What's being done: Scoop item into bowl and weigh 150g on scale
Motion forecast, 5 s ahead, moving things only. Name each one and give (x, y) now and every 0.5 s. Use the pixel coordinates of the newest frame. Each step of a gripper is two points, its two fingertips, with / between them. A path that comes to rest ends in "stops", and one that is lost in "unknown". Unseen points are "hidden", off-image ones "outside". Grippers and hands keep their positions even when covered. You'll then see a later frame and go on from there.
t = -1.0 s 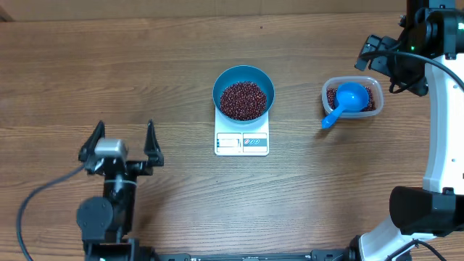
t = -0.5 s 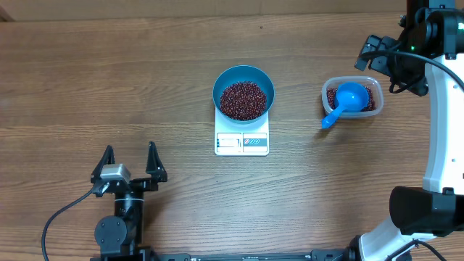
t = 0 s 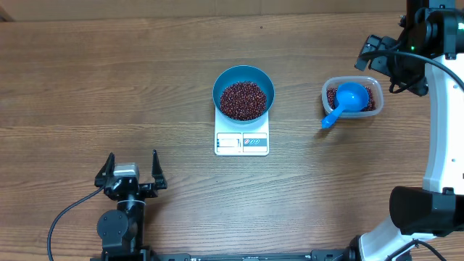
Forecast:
robot's right gripper: (361, 67)/(402, 83) (361, 67)/(402, 83) (361, 67)/(402, 83) (361, 67)/(402, 83) (361, 67)/(402, 83) (348, 38)/(388, 52) (315, 36)/(357, 44) (313, 62)/(350, 68) (329, 116)/(363, 119) (346, 135)/(380, 141) (339, 144)/(376, 144)

